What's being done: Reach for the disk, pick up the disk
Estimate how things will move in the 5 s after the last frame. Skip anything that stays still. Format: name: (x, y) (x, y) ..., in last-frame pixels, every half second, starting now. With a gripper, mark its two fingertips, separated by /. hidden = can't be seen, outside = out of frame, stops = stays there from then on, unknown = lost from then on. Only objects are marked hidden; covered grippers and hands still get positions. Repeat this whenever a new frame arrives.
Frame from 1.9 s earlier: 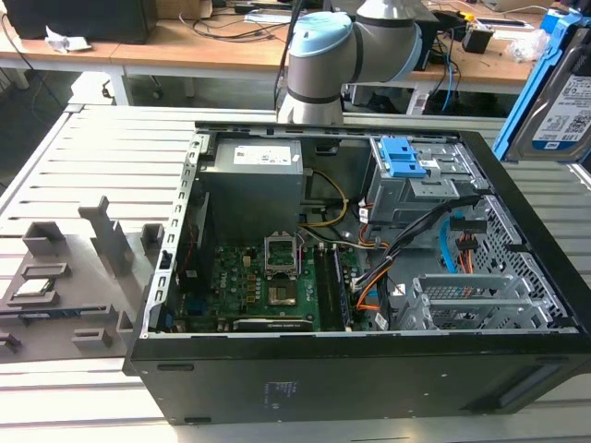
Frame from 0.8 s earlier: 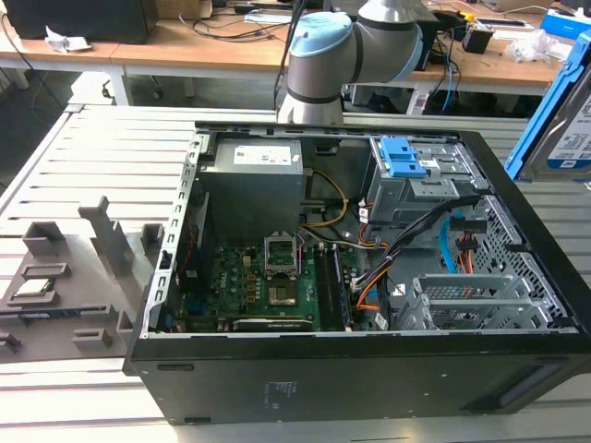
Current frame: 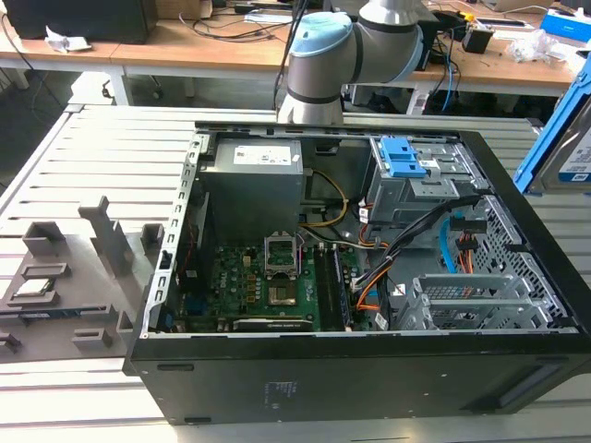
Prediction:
hard disk in blue caddy: (589, 120) (589, 127) (589, 135) (589, 147) (589, 161) (589, 165) (589, 173) (589, 184) (589, 192) (589, 195) (589, 198)

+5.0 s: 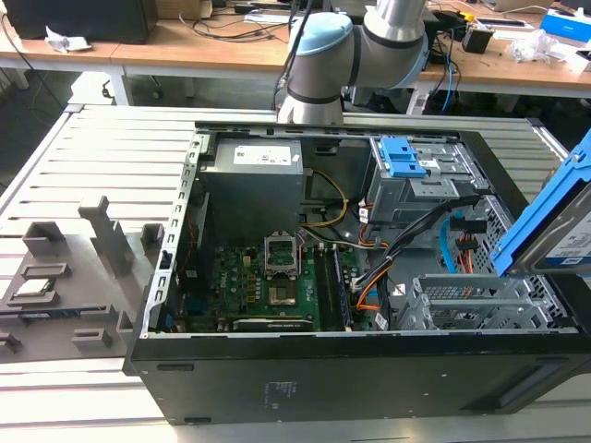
hard disk in blue caddy: (589, 198) (587, 202) (584, 205) (580, 208) (575, 212) (564, 218) (552, 224) (541, 230) (529, 232) (520, 232) (515, 227)
gripper: outside outside outside outside (586, 168)/outside (577, 177)/outside (556, 185)/(577, 213) (538, 193)/(557, 221) (520, 197)/(536, 225) (515, 197)/(529, 224) (509, 194)/(521, 220)

